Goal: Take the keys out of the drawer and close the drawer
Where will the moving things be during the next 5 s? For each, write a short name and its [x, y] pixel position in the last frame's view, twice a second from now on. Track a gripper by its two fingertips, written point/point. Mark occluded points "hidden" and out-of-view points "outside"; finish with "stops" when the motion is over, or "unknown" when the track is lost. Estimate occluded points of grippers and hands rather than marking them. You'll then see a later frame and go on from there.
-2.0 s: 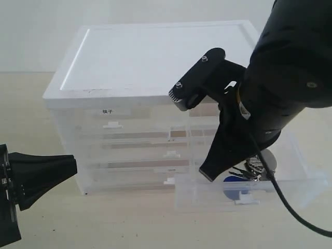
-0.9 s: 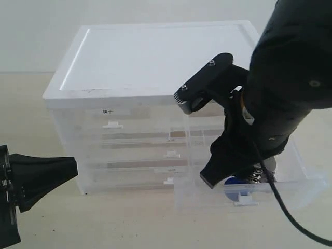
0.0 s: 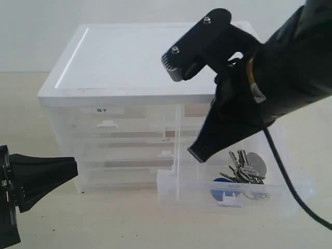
bunch of keys with blue fob: [241, 177] [243, 179] [247, 183] [250, 184] [250, 184] [250, 184] [247, 175] [241, 155] stops
clear plastic drawer: [231, 162] [235, 163] [234, 167] [243, 165] [243, 165] [243, 165] [242, 158] [241, 141] stops
white plastic drawer cabinet: [163, 106] [163, 106] [162, 105] [164, 105] [164, 105] [164, 105] [166, 105] [169, 103] stops
robot's left gripper: [78, 164]/[79, 166] [78, 163]/[79, 165] [78, 163]/[78, 164] [78, 162]/[78, 164] [76, 113]/[76, 116] [154, 202]/[154, 206] [231, 192]/[232, 195] [238, 180]/[240, 184] [90, 112]/[92, 117] [75, 114]/[77, 118] [75, 114]/[77, 118]
robot's right gripper: [218, 120]/[218, 120] [245, 177]/[256, 160] [241, 166]/[246, 159] [234, 113]/[235, 112] [296, 35]/[297, 34] [294, 57]/[295, 56] [303, 58]/[304, 57] [293, 75]/[294, 75] [247, 126]/[269, 102] [222, 133]/[244, 115] [230, 181]/[234, 147]

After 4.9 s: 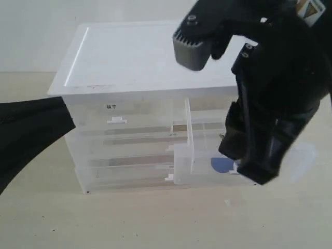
bunch of keys with blue fob: [241, 155] [241, 154] [245, 156] [257, 170] [259, 172] [259, 201] [258, 206] [256, 212] [254, 216] stops
clear plastic drawer: [241, 141] [241, 141] [244, 141] [255, 153] [257, 155] [257, 173] [256, 176] [254, 180] [253, 183] stops
white plastic drawer cabinet: [169, 103] [169, 103] [171, 104] [179, 110] [183, 110] [186, 105] [188, 104] stops
robot's left gripper: [75, 114]/[77, 118] [75, 116]/[77, 120] [75, 116]/[77, 120] [112, 139]/[114, 143] [143, 130]/[145, 132] [162, 109]/[164, 111] [160, 111]/[162, 113] [160, 112]/[162, 114] [158, 109]/[160, 110] stops
robot's right gripper: [222, 157]/[231, 127] [238, 169]/[239, 143] [253, 150]/[253, 144] [266, 174]/[266, 170] [262, 171]/[262, 167] [266, 211]/[265, 208] [262, 222]/[261, 218] [269, 228]/[268, 215] [266, 161]/[272, 116] [251, 107]/[264, 81] [241, 167]/[255, 133]

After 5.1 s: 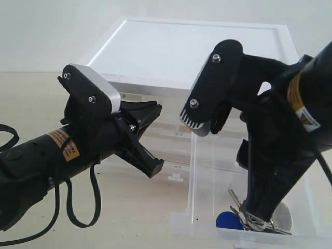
bunch of keys with blue fob: [254, 216] [259, 209] [259, 209] [259, 209] [259, 209] [259, 209] [259, 209] [265, 209] stops
clear plastic drawer: [253, 183] [257, 179] [257, 179] [257, 179] [257, 179] [257, 179] [257, 179] [260, 181] stops
robot's left gripper: [158, 108]/[159, 110] [156, 108]/[158, 109] [143, 114]/[145, 116] [125, 110]/[126, 112] [127, 118]/[129, 120] [127, 120]/[129, 123] stops
robot's right gripper: [244, 166]/[254, 138] [260, 122]/[275, 102] [235, 194]/[252, 148] [243, 108]/[261, 73] [223, 127]/[239, 102] [248, 190]/[253, 158] [235, 211]/[241, 179] [250, 181]/[251, 176] [249, 146]/[249, 145] [252, 189]/[263, 154] [264, 226]/[271, 187]

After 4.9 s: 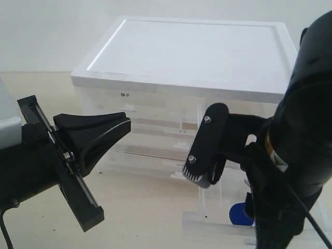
bunch of keys with blue fob: [266, 209] [266, 210] [274, 202] [277, 199] [275, 204] [276, 205] [240, 174] [244, 196] [246, 211] [246, 215] [246, 215]
robot's left gripper: [127, 120]/[129, 123] [127, 120]/[129, 123] [127, 120]/[129, 123] [127, 121]/[129, 123] [127, 121]/[129, 124] [127, 122]/[129, 124] [127, 123]/[129, 126] [127, 124]/[129, 126] [128, 124]/[129, 126] [128, 125]/[129, 127] [131, 128]/[132, 130]
robot's right gripper: [260, 221]/[268, 183] [264, 225]/[270, 187] [266, 167]/[266, 166] [251, 154]/[251, 153] [258, 183]/[282, 157] [266, 189]/[270, 185] [233, 131]/[234, 130] [244, 119]/[245, 118] [233, 192]/[258, 160] [226, 227]/[250, 190] [245, 173]/[246, 173]

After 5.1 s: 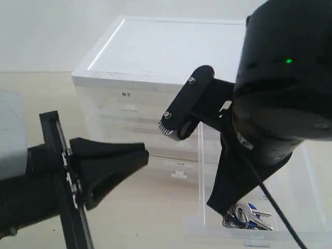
bunch of keys with blue fob: [246, 214] [246, 214] [239, 202] [242, 184] [243, 184] [249, 181] [249, 174] [251, 168] [253, 163] [265, 159] [269, 158]
clear plastic drawer: [260, 182] [260, 182] [258, 174] [261, 160] [261, 159] [264, 155] [266, 149] [268, 145] [270, 141] [275, 136] [277, 134]
white plastic drawer cabinet: [192, 101] [192, 101] [194, 100] [197, 97] [197, 97] [198, 96] [200, 94] [201, 93] stops
robot's left gripper: [145, 150]/[146, 153] outside [241, 233]/[242, 237] [253, 204]/[254, 208] outside [296, 211]/[297, 215] [294, 199]/[296, 203] [316, 209]/[318, 212] [317, 177]/[319, 181] [321, 138]/[323, 141] [177, 113]/[180, 117]
robot's right gripper: [245, 162]/[245, 161] [260, 59]/[260, 59] [263, 65]/[263, 65] [261, 70]/[261, 70] [260, 70]/[260, 70] [259, 72]/[259, 72] [259, 74]/[259, 74] [259, 74]/[259, 74] [258, 76]/[258, 76] [255, 78]/[255, 78] [264, 96]/[287, 78]

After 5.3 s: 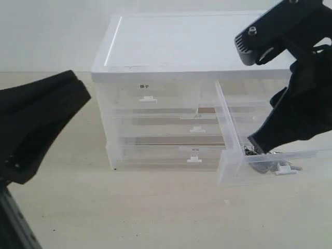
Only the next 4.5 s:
bunch of keys with blue fob: [270, 159] [270, 159] [270, 159] [270, 160] [270, 161] [279, 153] [289, 120] [257, 68] [205, 79] [183, 105]
robot's left gripper: [81, 85]/[85, 89] [15, 68]/[18, 71] [2, 68]/[5, 71] [3, 68]/[5, 71] [3, 68]/[6, 71] [3, 68]/[6, 71] [3, 68]/[6, 71] [3, 68]/[6, 71] [3, 68]/[6, 71] [5, 71]/[8, 73]
robot's right gripper: [277, 118]/[298, 102] [250, 134]/[275, 118] [243, 151]/[267, 135] [239, 160]/[262, 143] [246, 164]/[264, 150] [265, 138]/[270, 133] [276, 104]/[281, 98] [258, 18]/[265, 12] [189, 56]/[195, 51] [166, 89]/[170, 85]

